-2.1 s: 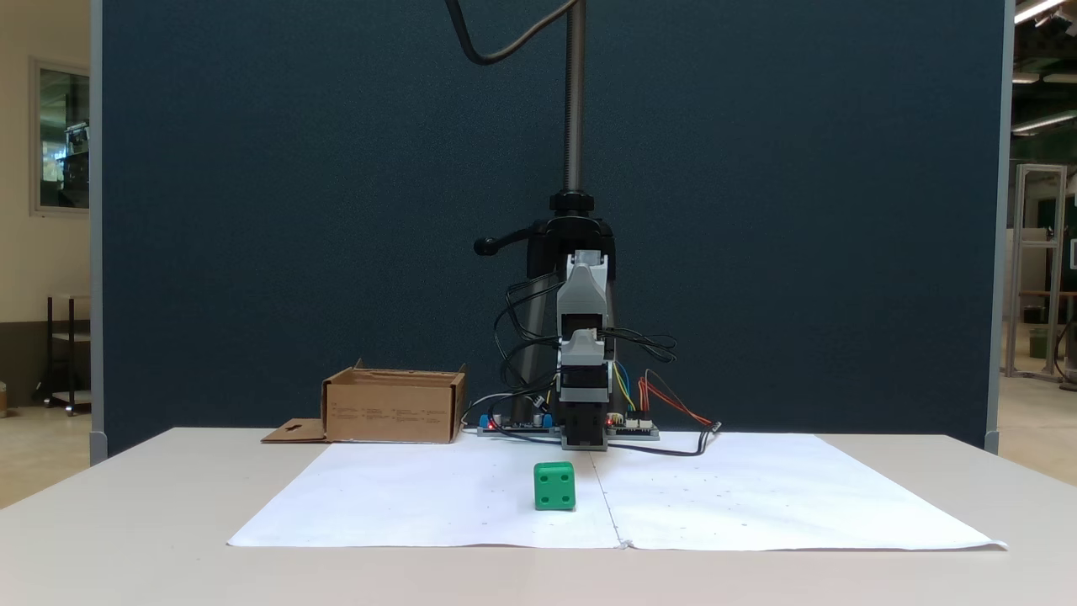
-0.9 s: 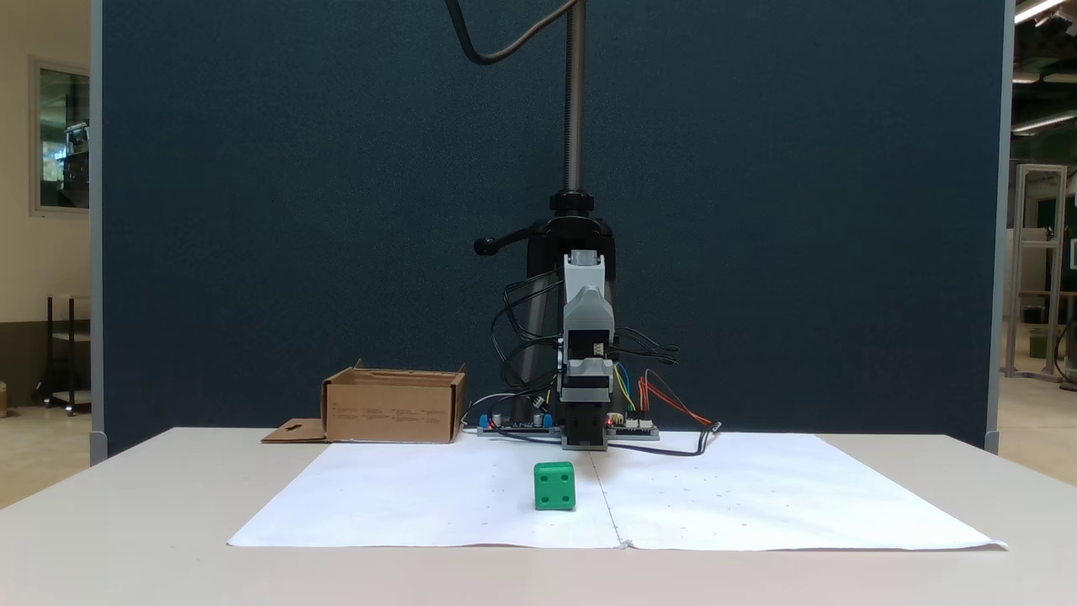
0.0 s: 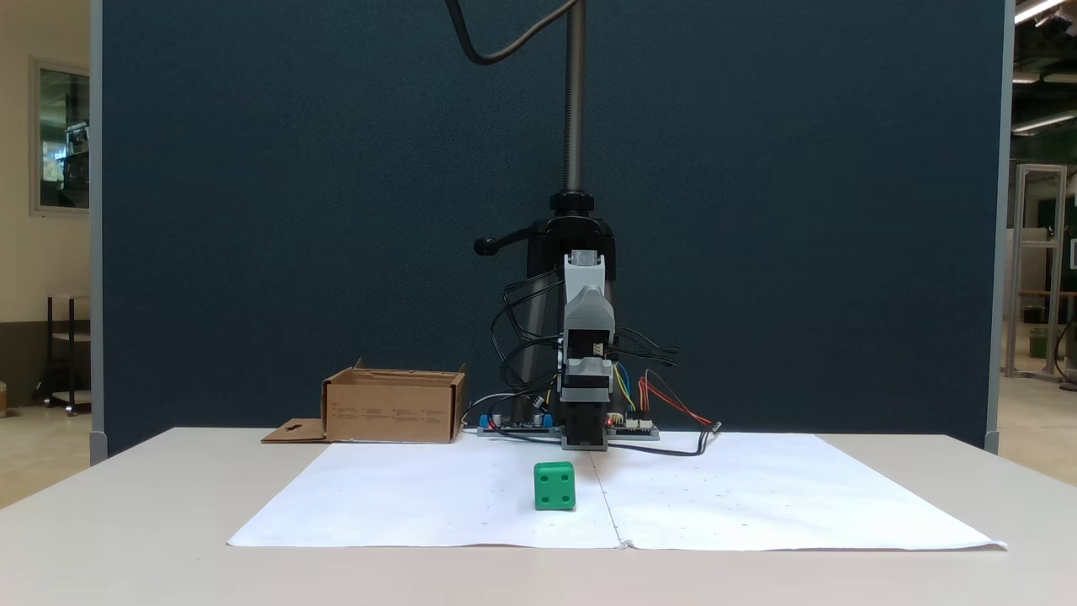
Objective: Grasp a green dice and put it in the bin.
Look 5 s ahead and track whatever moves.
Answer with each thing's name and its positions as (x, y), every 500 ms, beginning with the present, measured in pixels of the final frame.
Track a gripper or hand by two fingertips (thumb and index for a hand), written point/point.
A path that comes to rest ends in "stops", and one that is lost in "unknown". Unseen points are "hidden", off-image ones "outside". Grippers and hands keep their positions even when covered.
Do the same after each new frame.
gripper: (592, 299)/(595, 354) (585, 300)/(588, 356) (586, 324)/(588, 369) (583, 344)/(587, 367) (560, 343)/(568, 362) (551, 355)/(559, 368) (549, 376)/(557, 378) (556, 405)/(559, 397) (552, 409)/(557, 400) (548, 427)/(557, 413) (559, 437)/(568, 422)

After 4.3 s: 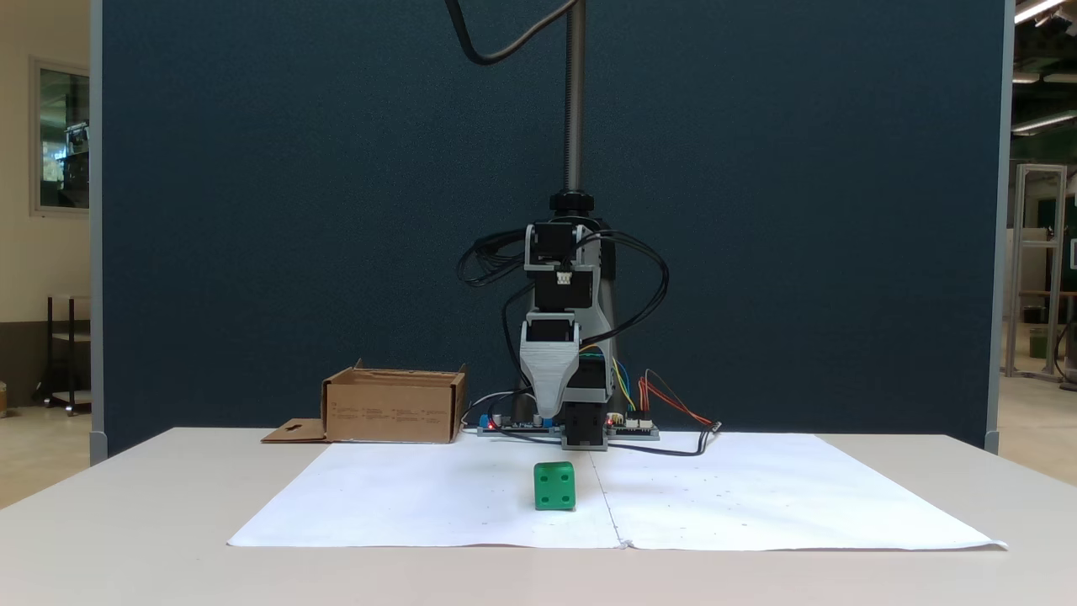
gripper: (549, 426)/(557, 412) (552, 427)/(562, 414) (560, 454)/(569, 436) (547, 480)/(560, 458) (548, 493)/(560, 474) (553, 493)/(564, 476) (550, 499)/(561, 482) (550, 517)/(561, 496) (551, 521)/(561, 500) stops

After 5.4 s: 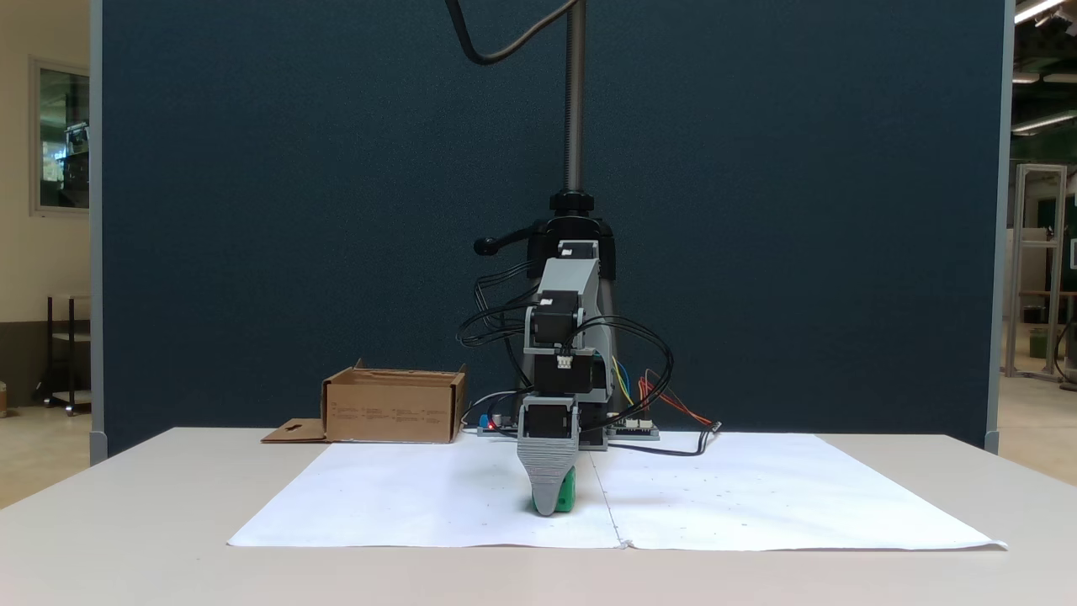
green dice: (554, 488) (554, 434) (584, 384) (471, 352) (396, 323) (383, 330) (384, 341) hidden hidden hidden hidden
human hand: outside outside (88, 369)/(76, 389) outside (20, 303)/(8, 322) (54, 319)/(38, 335) (57, 316)/(41, 333) (29, 306)/(18, 322) (8, 300)/(2, 315) outside outside
gripper: (550, 518)/(555, 509) (550, 474)/(556, 471) (583, 399)/(584, 404) (417, 375)/(437, 382) (361, 342)/(385, 349) (352, 344)/(374, 350) (359, 364)/(381, 368) (342, 361)/(384, 368) (329, 328)/(372, 341) (382, 236)/(424, 271) (537, 221)/(554, 269)

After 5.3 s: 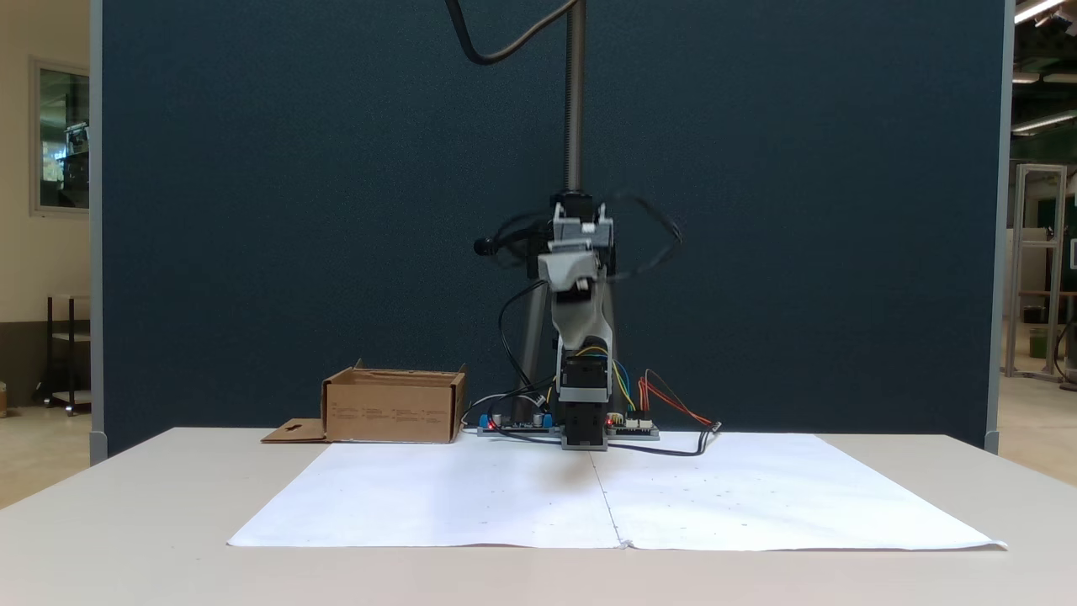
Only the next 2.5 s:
gripper: (563, 294)/(576, 336) (590, 251)/(598, 306) (589, 329)/(596, 380) (594, 371)/(598, 421) (595, 294)/(600, 347) (594, 272)/(600, 322)

